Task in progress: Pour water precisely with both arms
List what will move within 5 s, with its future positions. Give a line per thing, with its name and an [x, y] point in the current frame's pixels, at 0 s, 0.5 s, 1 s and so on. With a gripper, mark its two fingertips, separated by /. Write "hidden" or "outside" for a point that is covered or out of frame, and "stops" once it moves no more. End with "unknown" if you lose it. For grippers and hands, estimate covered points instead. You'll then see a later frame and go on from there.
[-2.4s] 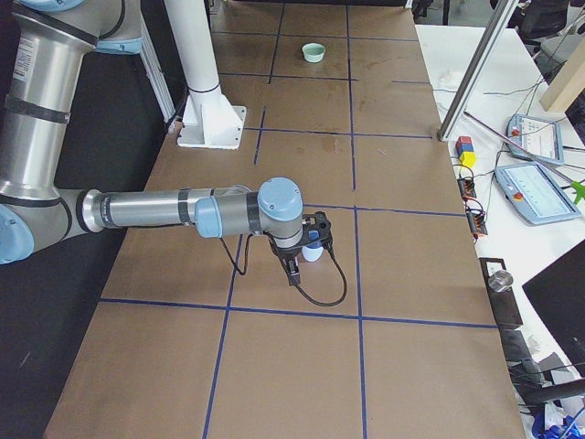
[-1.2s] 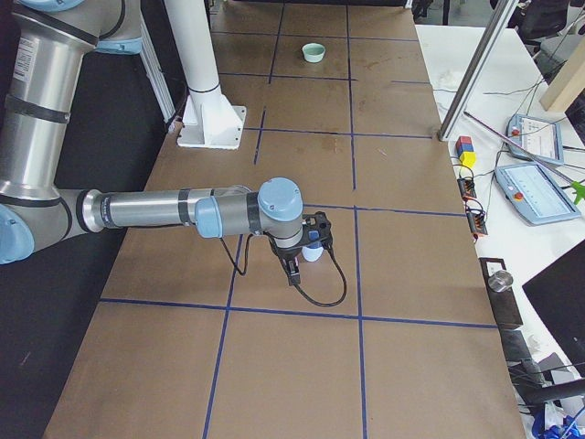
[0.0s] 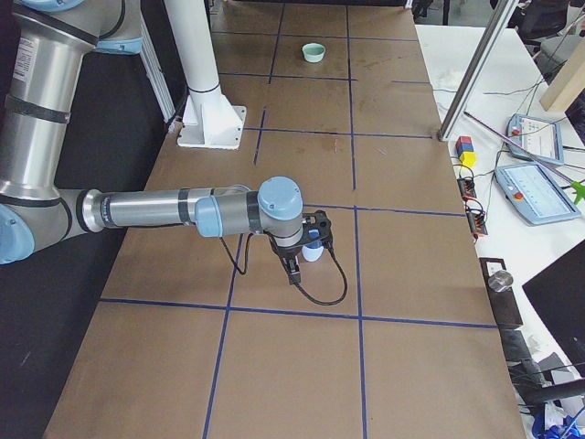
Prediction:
pale green bowl: [314, 52] [314, 52] [314, 52] [314, 52] [314, 52] [314, 52] [317, 54] [320, 57] [323, 59] [322, 73] [313, 102]
robot's left gripper: outside outside outside/[309, 3] [317, 9]/[315, 17] [316, 27]/[315, 35] [315, 38]/[314, 45] [315, 43]/[314, 50] [315, 48]/[315, 49] [323, 53]/[323, 53] [321, 76]/[321, 76] [310, 102]/[310, 102]

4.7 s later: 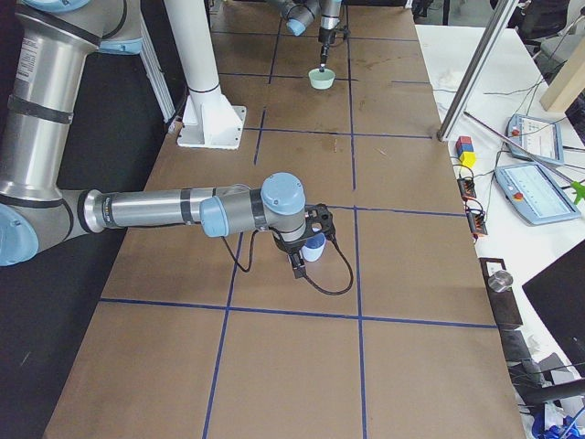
pale green bowl: [322, 79] [307, 118] [309, 124] stops
robot's left gripper: [315, 87]/[315, 87] [308, 109]/[308, 109] [310, 119]/[310, 119] [310, 119]/[310, 120] [310, 118]/[310, 119] [312, 104]/[312, 111] [312, 91]/[312, 97] [312, 86]/[313, 92] [314, 84]/[315, 90] stops
robot's right gripper: [290, 243]/[300, 272] [291, 242]/[301, 270] [290, 241]/[301, 269] [290, 240]/[301, 268] [290, 239]/[301, 267] [293, 232]/[301, 260] [290, 213]/[295, 240] [289, 215]/[292, 239] [287, 225]/[290, 246] [294, 232]/[294, 254] [297, 234]/[297, 257]

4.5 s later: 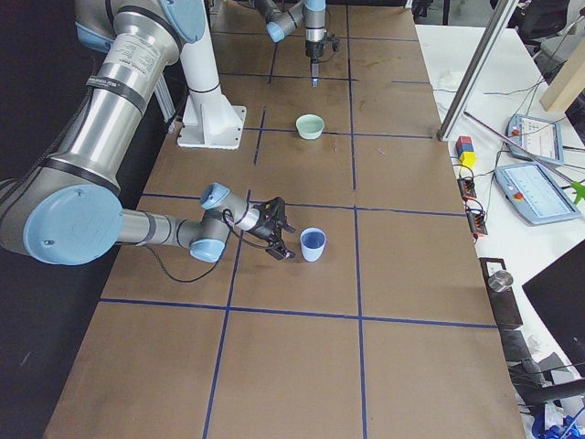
robot's right gripper: [294, 232]/[294, 255] [298, 234]/[297, 257] [299, 234]/[299, 256] [300, 234]/[301, 257] [302, 236]/[302, 258] [302, 237]/[303, 259] [302, 238]/[303, 259] [305, 238]/[306, 261] [307, 237]/[307, 259] [311, 234]/[312, 256] [312, 235]/[313, 257]

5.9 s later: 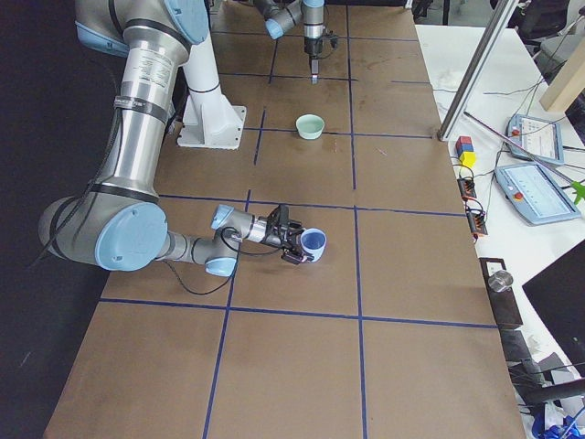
light blue cup: [313, 244] [317, 239] [321, 219] [323, 191] [325, 164] [323, 146] [317, 135] [313, 126] stops
robot's left gripper: [314, 79]/[315, 86] [314, 79]/[315, 85] [313, 79]/[315, 86] [313, 79]/[315, 85] [314, 77]/[316, 83] [314, 71]/[316, 77] [312, 65]/[314, 72] stops
robot's right gripper: [313, 237]/[314, 259] [317, 235]/[318, 253] [325, 224]/[327, 240] [328, 198]/[332, 214] [328, 161]/[333, 174] [324, 135]/[329, 145] [315, 129]/[320, 137] [314, 124]/[320, 127] [314, 127]/[321, 126] stops

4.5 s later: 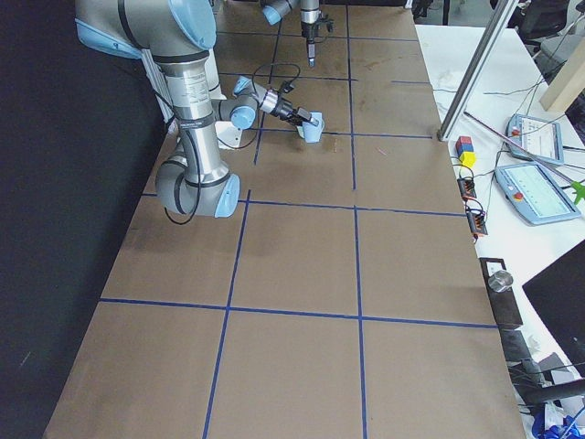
robot's right gripper: [311, 128]/[318, 126] [310, 128]/[318, 123] [311, 130]/[319, 122] [311, 130]/[319, 121] [311, 129]/[320, 120] [312, 130]/[319, 118] [310, 130]/[318, 118] [311, 129]/[318, 118] [310, 124]/[317, 117] [311, 115]/[316, 117] [313, 122]/[316, 131]

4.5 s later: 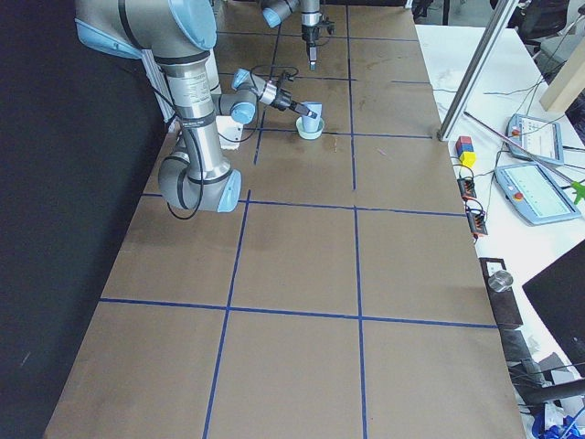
light blue cup: [311, 117] [313, 131] [315, 146] [315, 174] [313, 209] [314, 235] [317, 236] [320, 239] stops
robot's left gripper: [311, 66]/[313, 72] [314, 73]/[316, 79] [313, 81]/[314, 88] [311, 87]/[313, 94] stops
robot's right gripper: [311, 115]/[316, 117] [313, 122]/[317, 132] [317, 135]/[318, 147] [317, 173]/[319, 190] [315, 216]/[317, 234] [316, 231]/[317, 249] [320, 229]/[321, 248] [324, 231]/[325, 250] [324, 235]/[325, 254] [322, 233]/[324, 254] [318, 232]/[320, 255]

